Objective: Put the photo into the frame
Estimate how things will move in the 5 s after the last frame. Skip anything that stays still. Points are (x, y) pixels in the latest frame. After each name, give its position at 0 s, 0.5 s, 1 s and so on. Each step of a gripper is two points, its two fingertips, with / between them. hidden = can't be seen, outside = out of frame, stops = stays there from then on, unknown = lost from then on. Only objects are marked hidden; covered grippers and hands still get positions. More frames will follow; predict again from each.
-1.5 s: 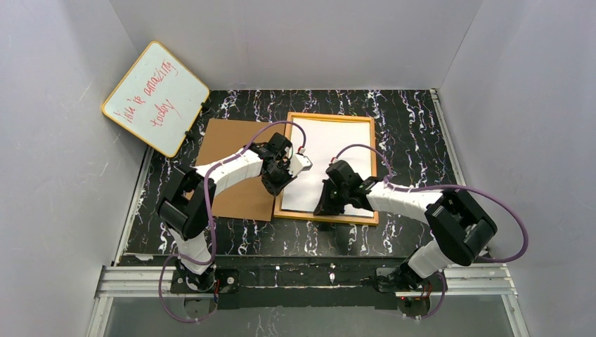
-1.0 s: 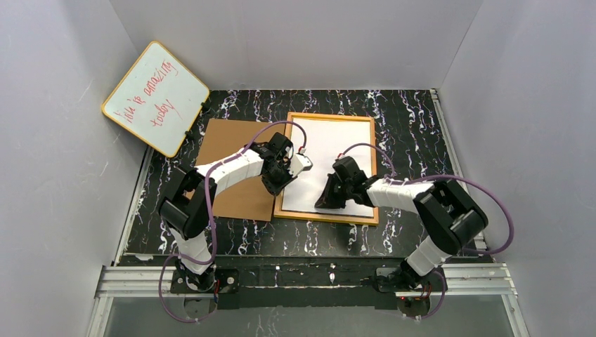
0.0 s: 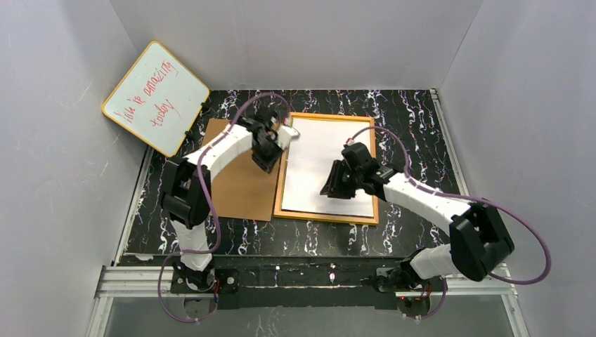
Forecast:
wooden picture frame: (329, 167) (332, 166) (335, 166) (338, 165) stops
white photo sheet: (329, 167) (332, 166) (335, 166) (338, 165) stops
robot's left gripper: (271, 172)/(271, 172) (218, 170)/(221, 171) (188, 173)/(191, 174) (183, 170)/(185, 171) (191, 188)/(192, 189) (199, 192)/(199, 192) (204, 193)/(204, 193) (179, 166)/(179, 166) (182, 182)/(182, 182) (192, 182)/(192, 182) (192, 183)/(192, 183)
robot's right gripper: (321, 192)/(328, 195) (265, 172)/(280, 173) (262, 175)/(278, 176) (275, 168)/(292, 172) (260, 167)/(277, 174) (262, 167)/(274, 176) (261, 168)/(272, 177) (262, 172)/(275, 180) (264, 174)/(278, 182) (263, 172)/(277, 181) (263, 169)/(273, 177)

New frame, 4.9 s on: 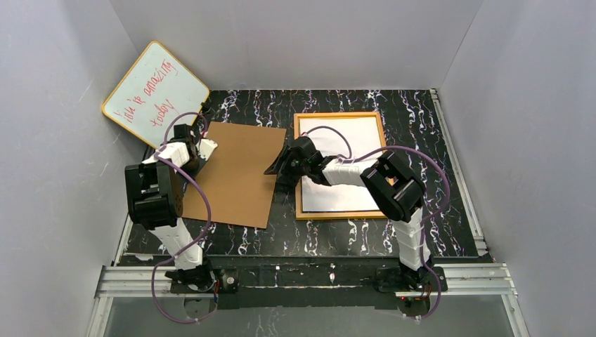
brown backing board: (237, 173) (245, 166) (254, 158) (260, 151) (252, 145) (246, 140) (245, 140) (252, 134) (261, 140) (261, 152) (258, 147)
robot's left gripper: (192, 183)/(192, 183) (198, 185)/(198, 185) (210, 189)/(216, 192) (210, 144)/(225, 171) (218, 159)/(227, 188) (218, 156)/(222, 167) (217, 156)/(219, 161) (219, 150)/(219, 150) (221, 147)/(221, 147) (223, 155)/(223, 155) (217, 122)/(228, 151)
robot's right gripper: (264, 171)/(275, 180) (245, 147)/(250, 154) (259, 161)/(262, 163) (278, 139)/(278, 139) (264, 132)/(264, 132) (263, 143)/(263, 143) (263, 140)/(263, 140) (272, 123)/(281, 141) (307, 147)/(319, 129) (291, 164)/(292, 138) (279, 146)/(279, 146)

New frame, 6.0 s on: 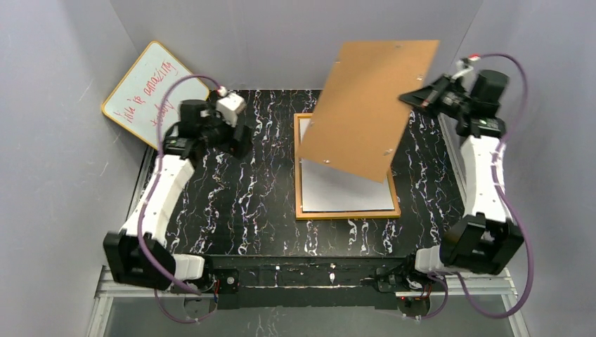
wooden picture frame: (343, 165) (343, 165) (343, 165) (342, 165) (329, 166) (322, 166) (319, 166) stops
white photo sheet: (343, 164) (343, 164) (343, 164) (342, 165) (329, 165) (323, 166) (320, 166) stops
brown backing board: (368, 108) (370, 121) (372, 130) (364, 147) (350, 154) (337, 156) (324, 157) (315, 159) stops
robot's left gripper: (234, 132)/(255, 145) (281, 164)/(294, 169) (293, 161)/(303, 163) (294, 160)/(300, 163) (285, 154)/(290, 157) (255, 145)/(271, 151) (248, 159)/(261, 164) (255, 165)/(266, 170) (258, 169)/(270, 176) stops
robot's right gripper: (397, 95)/(397, 95) (406, 108)/(406, 108) (404, 118)/(405, 118) (400, 127)/(400, 127) (379, 138)/(379, 138) (357, 134)/(357, 134) (346, 137)/(346, 137) (346, 140)/(346, 140) (347, 144)/(347, 144) stops

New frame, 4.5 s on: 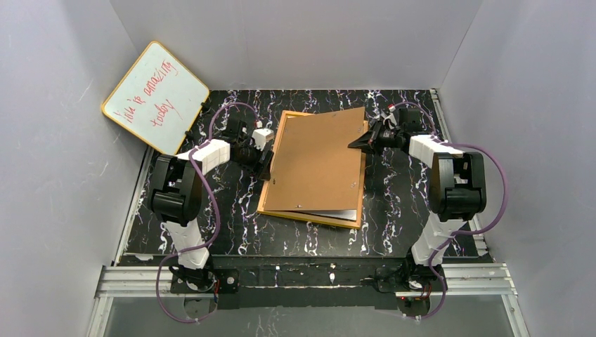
robot's left gripper: (258, 171)/(270, 177) (259, 173)/(270, 179) (262, 176)/(268, 180) (263, 179)/(269, 183) (266, 184)/(271, 189) (266, 185)/(270, 189) (266, 185)/(270, 188) (267, 186)/(270, 189) (264, 184)/(267, 187) (259, 180)/(269, 192) (247, 195)/(254, 214)
robot's right gripper: (350, 146)/(350, 146) (350, 145)/(350, 146) (350, 144)/(350, 145) (351, 144)/(351, 144) (349, 144)/(350, 144) (348, 148)/(348, 148) (339, 150)/(358, 158) (350, 155)/(372, 161) (350, 152)/(370, 159) (363, 136)/(380, 144) (359, 122)/(374, 128)

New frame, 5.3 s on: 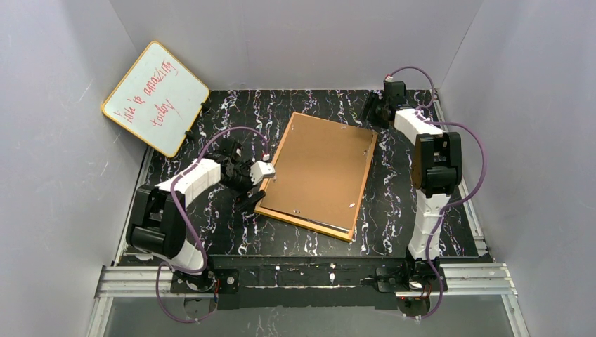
robot's left gripper: (247, 191)/(255, 210) (248, 193)/(256, 211) (249, 193)/(257, 211) (251, 188)/(259, 206) (255, 179)/(265, 190) (259, 184)/(266, 191) (261, 187)/(266, 191) (262, 189)/(265, 192) (261, 195)/(264, 198) (262, 189)/(269, 196) (261, 187)/(267, 194)
robot's right gripper: (359, 117)/(373, 123) (357, 123)/(370, 128) (357, 126)/(370, 131) (346, 124)/(367, 126) (330, 134)/(343, 138) (301, 160)/(312, 162) (296, 156)/(306, 159) (307, 130)/(313, 133) (297, 134)/(301, 136) (296, 135)/(300, 137) (318, 131)/(329, 138)

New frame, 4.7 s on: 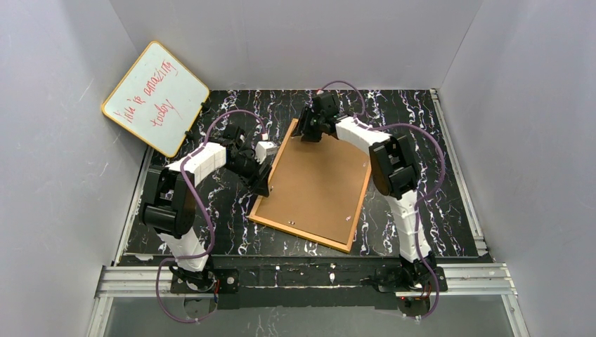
robot's left gripper: (263, 187)/(269, 195) (259, 187)/(265, 194) (258, 192)/(264, 198) (257, 196)/(262, 202) stops
robot's right gripper: (293, 133)/(303, 137) (333, 150)/(346, 157) (347, 191)/(357, 197) (348, 197)/(356, 202) (348, 194)/(357, 198) (323, 199)/(330, 201) (315, 226)/(321, 227) (317, 226)/(322, 228) (322, 208)/(329, 211) (299, 186)/(305, 188) (275, 185)/(280, 187)

